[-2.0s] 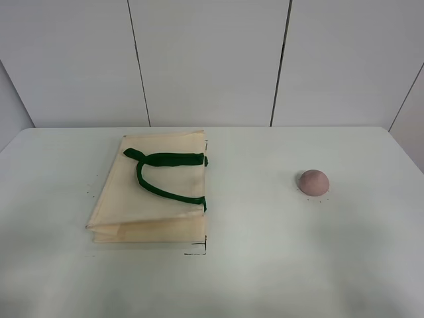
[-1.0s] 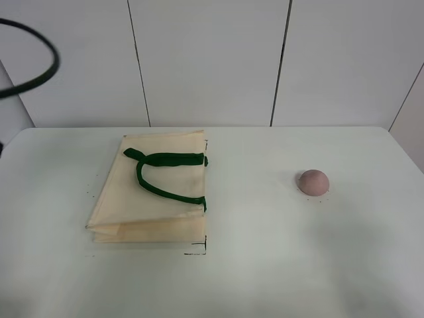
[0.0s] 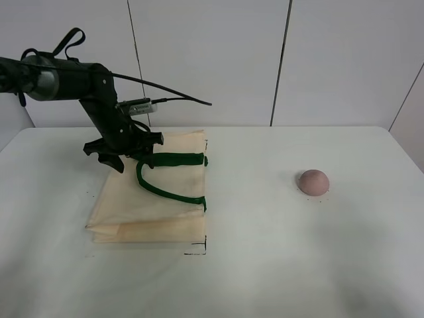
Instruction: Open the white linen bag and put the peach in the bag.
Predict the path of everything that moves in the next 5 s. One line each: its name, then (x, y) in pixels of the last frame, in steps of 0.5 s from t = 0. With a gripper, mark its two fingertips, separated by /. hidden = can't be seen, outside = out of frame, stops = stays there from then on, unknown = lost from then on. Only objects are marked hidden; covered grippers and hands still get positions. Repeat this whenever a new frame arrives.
white linen bag with green handles: (152, 188) (152, 188) (152, 188) (152, 188) (152, 187) (151, 177) (152, 167) (156, 166) stops
left gripper: (122, 173)/(152, 168) (124, 178)/(153, 174) (128, 179)/(157, 177) (129, 185)/(152, 184) (137, 160)/(141, 159) (128, 82)/(133, 82) (127, 49)/(132, 48) stops
right gripper: outside outside outside outside outside outside outside (392, 206)/(406, 200) (319, 171)/(360, 166) (301, 181)/(338, 176) (296, 189)/(330, 183)

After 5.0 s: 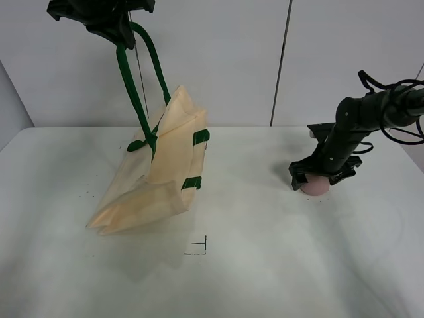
white linen bag with green handles: (156, 166) (155, 164) (159, 162) (159, 162) (162, 168) stops
pink peach: (314, 183) (310, 170) (263, 92) (192, 131) (166, 164) (161, 171) stops
left gripper: (129, 49)/(133, 48) (127, 46)/(131, 45) (124, 40)/(129, 39) (124, 40)/(129, 39) (124, 41)/(129, 40) (124, 40)/(129, 39) (124, 40)/(129, 39) (124, 40)/(129, 39) (124, 40)/(129, 39) (125, 42)/(129, 41) (126, 46)/(131, 45)
right gripper: (295, 190)/(331, 185) (307, 175)/(317, 168) (259, 99)/(270, 91) (188, 136)/(199, 129) (162, 153)/(192, 144) (213, 144)/(250, 135) (293, 135)/(332, 131) (323, 130)/(367, 127) (369, 168)/(404, 166) outside outside

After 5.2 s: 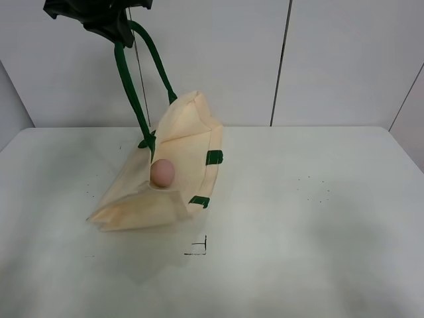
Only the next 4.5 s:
white linen bag with green handles: (165, 169) (166, 186) (166, 190) stops
left gripper: (127, 47)/(131, 46) (150, 108)/(162, 107) (140, 137)/(164, 138) (102, 138)/(131, 140) (61, 146)/(93, 146) (11, 163)/(53, 163) outside outside outside outside

